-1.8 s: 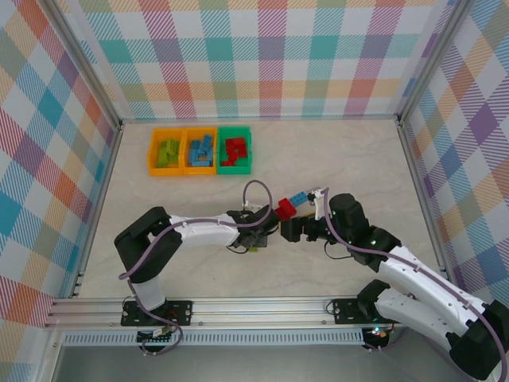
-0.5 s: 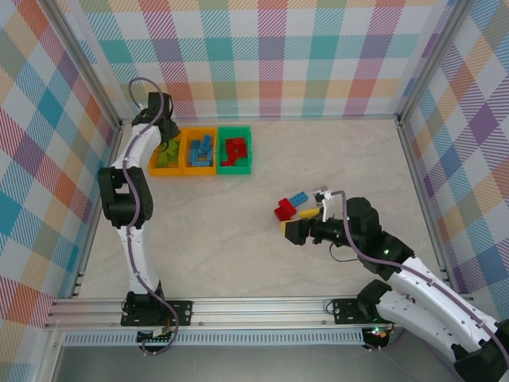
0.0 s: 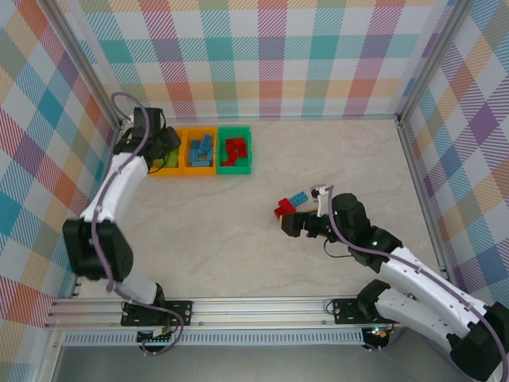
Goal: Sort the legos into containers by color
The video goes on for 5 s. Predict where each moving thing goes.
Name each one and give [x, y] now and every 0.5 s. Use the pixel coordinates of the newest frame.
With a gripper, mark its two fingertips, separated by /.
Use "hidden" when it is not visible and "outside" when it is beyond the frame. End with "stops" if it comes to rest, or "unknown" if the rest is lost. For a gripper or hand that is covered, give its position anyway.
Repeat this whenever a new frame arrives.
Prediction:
red lego brick: [282, 214] [285, 216] [284, 211] [275, 206] [247, 170] [230, 148] [229, 153] stops
red lego brick: [287, 207] [287, 207] hidden hidden [302, 199] [302, 199] [302, 199] [302, 199] [298, 196] [294, 192] [289, 189]
blue lego brick: [297, 199] [297, 199] hidden hidden [312, 193] [312, 193] [314, 193] hidden hidden hidden hidden
robot's left gripper: [161, 146]/[173, 139] [197, 176]/[213, 180] [206, 211]/[223, 236] [208, 214]/[222, 241] [195, 203]/[216, 228] [189, 201]/[212, 224] [190, 201]/[213, 223] [211, 212]/[226, 240] [215, 216]/[227, 244] [214, 215]/[227, 244] [199, 206]/[219, 231]
robot's right gripper: [281, 218]/[302, 213] [274, 216]/[299, 212] [277, 219]/[293, 215] [281, 221]/[286, 220] [245, 178]/[251, 176] [226, 151]/[234, 150] [229, 159]/[242, 157] [275, 194]/[301, 188] [297, 204]/[319, 203] [299, 201]/[307, 201] [289, 196]/[296, 195]

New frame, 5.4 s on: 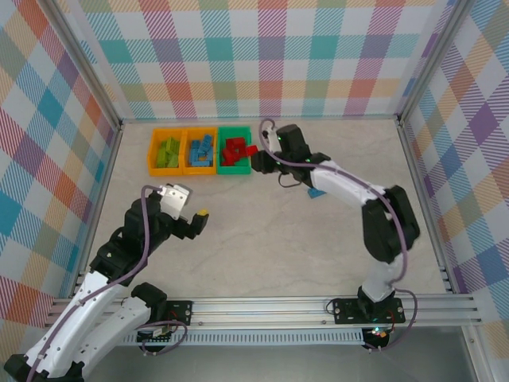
red lego brick: [254, 152] [229, 135] [227, 145] [227, 145] [227, 145] [227, 145] [227, 145] [227, 145] hidden hidden [227, 145]
blue lego brick: [317, 191] [317, 191] [317, 191] [317, 191] [317, 191] [320, 191] [322, 191] [310, 194] [246, 145] [222, 141] [210, 152]
robot's left gripper: [174, 193]/[203, 209] [169, 193]/[200, 205] [169, 193]/[200, 205] [191, 197]/[218, 210] [264, 190]/[287, 202] [298, 182]/[317, 195] [315, 193]/[322, 201] [304, 202]/[309, 207] [242, 144]/[250, 146] [195, 148]/[206, 147] [190, 159]/[204, 157]
robot's right gripper: [253, 160]/[259, 159] [227, 141]/[235, 141] [232, 152]/[245, 152] [288, 180]/[311, 181] [316, 209]/[340, 215] [324, 222]/[348, 231] [325, 224]/[349, 233] [323, 223]/[348, 232] [318, 217]/[342, 224] [320, 218]/[344, 225] [313, 211]/[339, 215]

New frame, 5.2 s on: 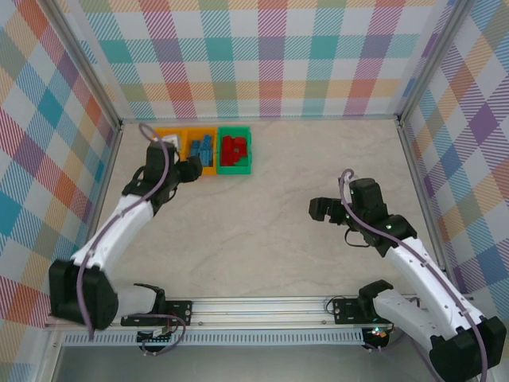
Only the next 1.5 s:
robot's left gripper: [177, 164]/[196, 162] [158, 200]/[184, 198] [162, 193]/[187, 191] [162, 188]/[188, 187]
robot's right gripper: [314, 204]/[341, 206] [350, 185]/[378, 189] [334, 192]/[359, 191] [340, 189]/[366, 190]

